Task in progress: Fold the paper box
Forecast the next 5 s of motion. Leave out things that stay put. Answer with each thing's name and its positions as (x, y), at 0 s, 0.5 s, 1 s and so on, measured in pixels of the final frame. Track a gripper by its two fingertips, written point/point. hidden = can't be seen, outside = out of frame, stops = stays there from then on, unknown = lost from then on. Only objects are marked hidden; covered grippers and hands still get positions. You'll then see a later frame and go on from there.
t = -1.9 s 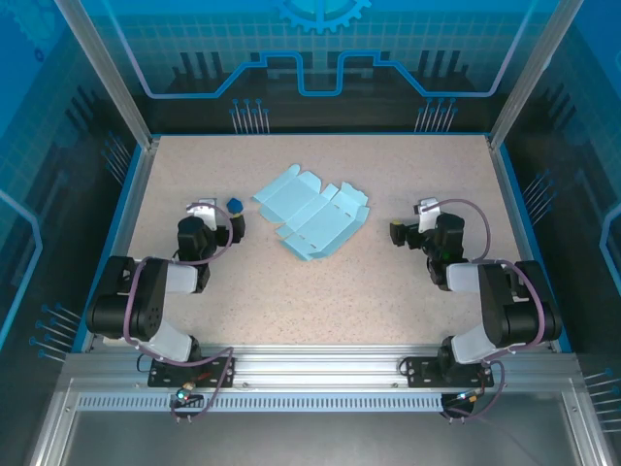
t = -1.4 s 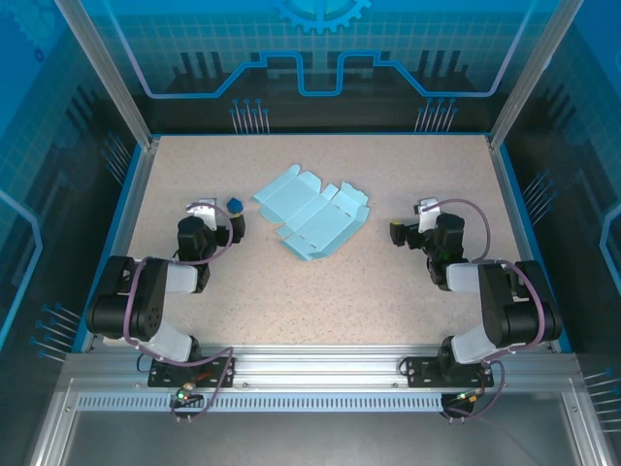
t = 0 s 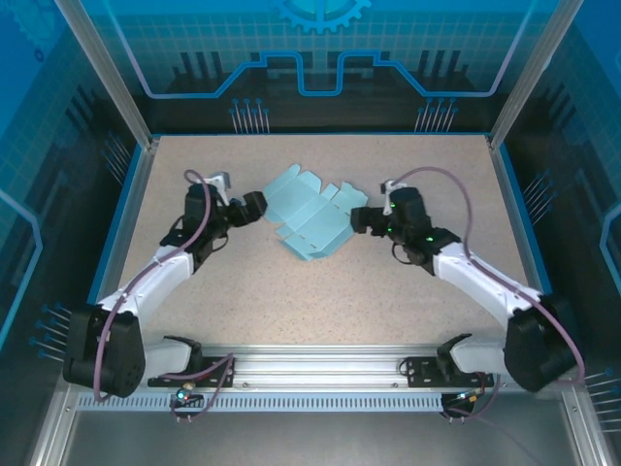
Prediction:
light blue paper box blank: (312, 213) (312, 213) (312, 213) (311, 213) (306, 198) (315, 185) (302, 197) (295, 205) (296, 207) (298, 213) (302, 208)
robot's left gripper: (232, 206)/(260, 198) (253, 220)/(281, 215) (257, 232)/(286, 226) (256, 234)/(285, 229) (261, 200)/(289, 201) (300, 138)/(320, 164) (320, 146)/(325, 181) (323, 171)/(323, 193) (325, 179)/(324, 191) (327, 185)/(327, 186) (312, 169)/(313, 170)
robot's right gripper: (358, 212)/(390, 211) (352, 217)/(377, 220) (349, 202)/(370, 199) (355, 205)/(361, 204) (356, 195)/(357, 195) (359, 172)/(360, 172) (351, 185)/(351, 184) (351, 190)/(351, 189) (350, 193)/(350, 192) (350, 196)/(358, 179) (362, 205)/(379, 184)

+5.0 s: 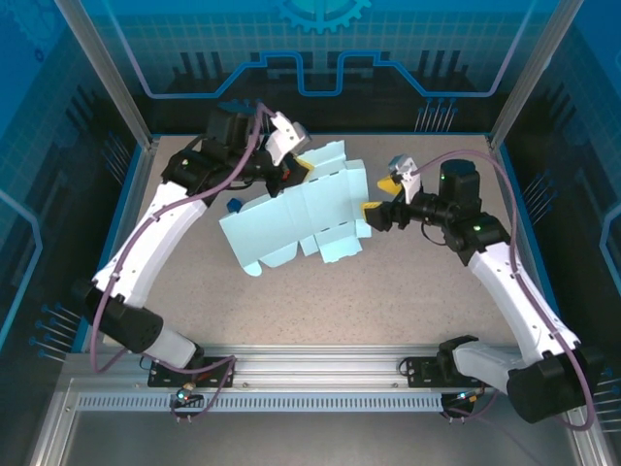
light blue paper box blank: (302, 208) (315, 215) (316, 212) (316, 210) (316, 213) (316, 224) (322, 229) (325, 244) (329, 253) stops
robot's left gripper: (312, 169)/(312, 170) (315, 170)/(316, 171) (312, 170)/(314, 173) (307, 172)/(312, 183) (312, 178)/(312, 178) (310, 184)/(310, 184) (311, 192)/(311, 191) (313, 210)/(315, 210) (296, 219)/(307, 216) (307, 239)/(321, 240) (325, 262)/(331, 263)
robot's right gripper: (362, 205)/(378, 185) (367, 193)/(375, 181) (372, 192)/(372, 192) (372, 193)/(372, 193) (371, 187)/(371, 187) (360, 190)/(361, 190) (360, 195)/(360, 195) (365, 212)/(365, 212) (363, 224)/(364, 224) stops

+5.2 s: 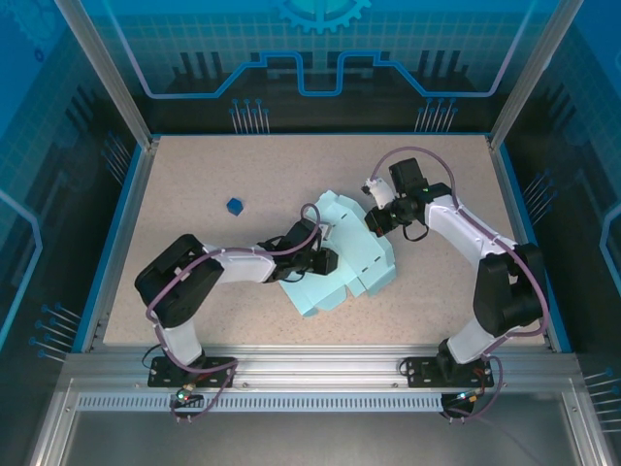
robot's left gripper: (330, 260)/(335, 261) (336, 260)/(339, 260) (338, 258)/(339, 258) (336, 256)/(338, 257) (331, 255)/(338, 256) (307, 246)/(319, 246) (279, 237)/(296, 236) (293, 217)/(312, 223) (310, 212)/(326, 220) (305, 227)/(323, 235) (312, 228)/(328, 236)
robot's right gripper: (368, 223)/(368, 223) (364, 227)/(364, 227) (347, 233)/(347, 233) (340, 233)/(341, 233) (345, 227)/(345, 226) (349, 218)/(349, 218) (346, 219)/(347, 219) (354, 216)/(354, 216) stops

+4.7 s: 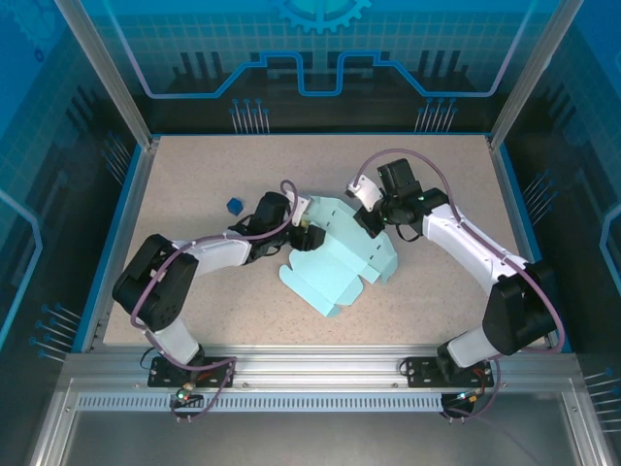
light blue paper box blank: (338, 253) (338, 252) (339, 254) (340, 254) (339, 253) (338, 253) (338, 253) (344, 252) (350, 250) stops
robot's left gripper: (305, 226)/(323, 234) (318, 230)/(333, 239) (328, 241)/(343, 250) (316, 220)/(331, 228) (322, 199)/(336, 207) (333, 202)/(342, 208) (338, 215)/(347, 223) (306, 204)/(319, 212) (271, 203)/(287, 204) (278, 202)/(293, 202) (292, 210)/(305, 210)

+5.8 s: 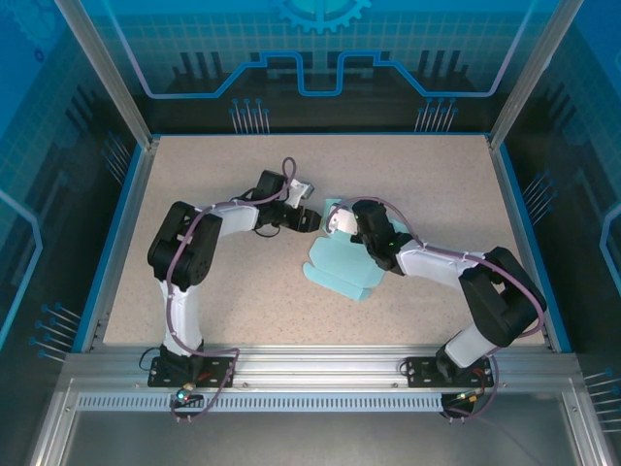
robot's left gripper: (310, 220)/(321, 224) (319, 221)/(327, 226) (326, 220)/(333, 225) (331, 221)/(339, 227) (328, 222)/(337, 229) (325, 228)/(333, 234) (325, 228)/(334, 235) (328, 229)/(335, 234) (330, 229)/(335, 234) (332, 227)/(340, 233) (332, 216)/(343, 223)

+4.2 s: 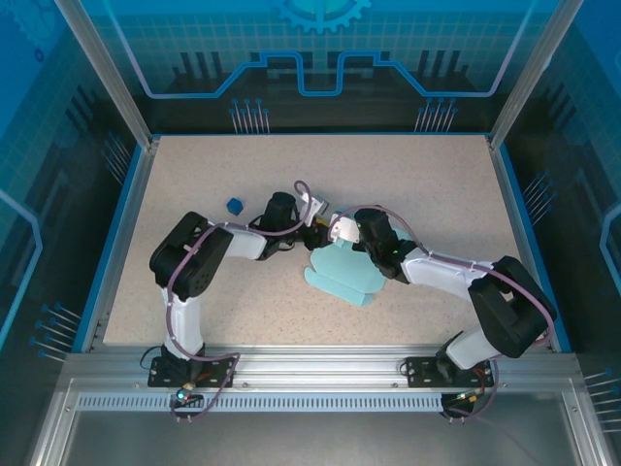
robot's left gripper: (331, 228)/(337, 233) (331, 225)/(340, 231) (333, 215)/(343, 221) (332, 223)/(339, 227) (335, 222)/(337, 224) (336, 222)/(338, 223) (326, 221)/(335, 225) (319, 228)/(332, 234) (325, 227)/(335, 231) (330, 229)/(338, 232) (330, 229)/(341, 233)

